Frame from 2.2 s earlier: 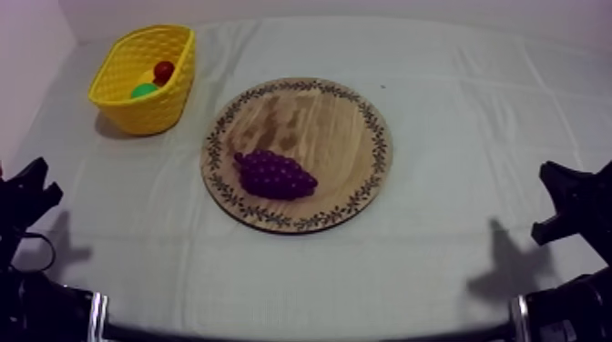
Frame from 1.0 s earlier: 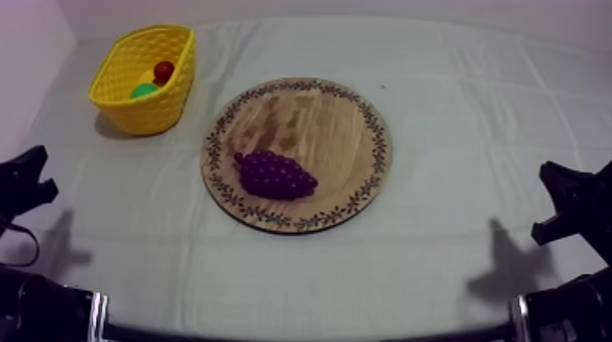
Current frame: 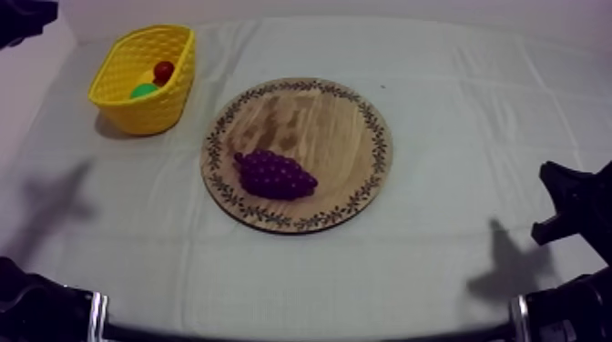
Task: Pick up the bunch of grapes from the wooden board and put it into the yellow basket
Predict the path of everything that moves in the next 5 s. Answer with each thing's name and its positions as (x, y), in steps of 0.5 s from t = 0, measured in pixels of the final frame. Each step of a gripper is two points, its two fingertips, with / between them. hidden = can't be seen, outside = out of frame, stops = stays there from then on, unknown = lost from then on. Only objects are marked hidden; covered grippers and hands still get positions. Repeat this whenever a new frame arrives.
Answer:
purple grape bunch: (274, 175) (274, 175) (274, 175) (274, 175) (274, 175) (274, 175) (274, 175) (274, 176) (274, 177) (277, 172) (274, 152)
robot's left gripper: (55, 17)/(55, 17) outside (189, 33)/(189, 33) (205, 57)/(206, 59) (179, 52)/(209, 118) (192, 78)/(217, 148) (224, 121)/(245, 186) (250, 134)/(267, 194) (256, 146)/(271, 203) (262, 145)/(275, 193) (263, 139)/(274, 178)

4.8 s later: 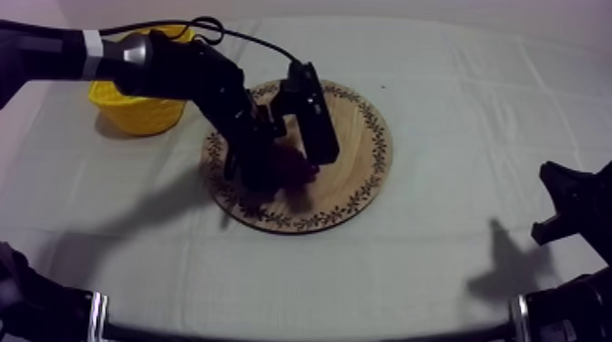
purple grape bunch: (278, 165) (269, 133) (210, 88) (151, 43) (107, 11) (119, 35) (131, 58) (140, 73) (145, 75) stops
robot's left gripper: (263, 145)/(275, 186) (253, 118)/(267, 157) (190, 86)/(212, 121) (125, 35)/(154, 57) (106, 21)/(139, 29) (119, 57)/(151, 65) (118, 56)/(150, 64) (106, 47)/(151, 56) (82, 21)/(123, 18) (44, 8)/(45, 7) (29, 89)/(29, 89)

